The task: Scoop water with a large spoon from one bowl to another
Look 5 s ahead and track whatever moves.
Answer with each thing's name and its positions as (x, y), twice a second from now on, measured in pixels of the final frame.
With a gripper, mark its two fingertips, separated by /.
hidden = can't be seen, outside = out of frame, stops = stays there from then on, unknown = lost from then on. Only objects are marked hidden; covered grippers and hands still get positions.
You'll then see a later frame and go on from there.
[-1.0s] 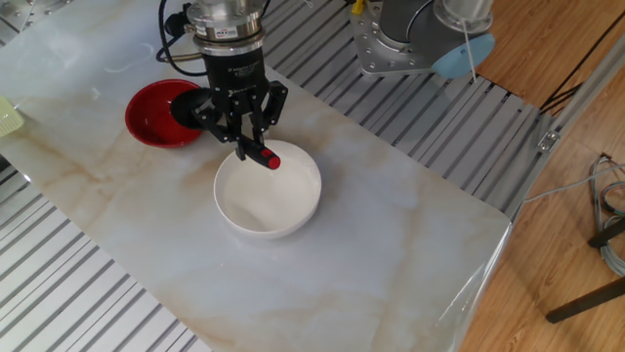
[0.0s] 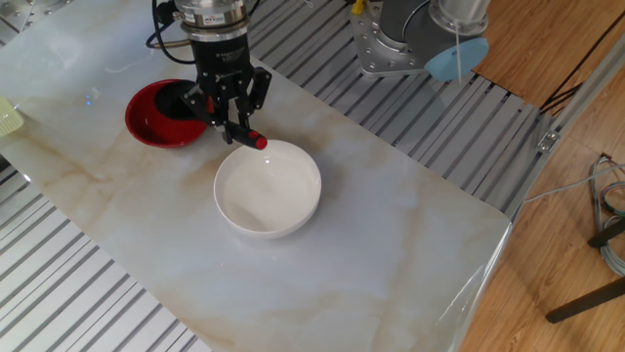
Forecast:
black ladle with red accents: (198, 110) (192, 109) (191, 113) (191, 118) (193, 123) stops
gripper: (239, 137)/(238, 137) (233, 132)/(232, 133) (232, 134)/(232, 134) (232, 135)/(231, 135) (238, 130)/(221, 137) (240, 129)/(220, 137) (240, 125)/(220, 133) (231, 119)/(230, 119) (219, 101)/(218, 101) (220, 100)/(219, 100) (230, 102)/(229, 102)

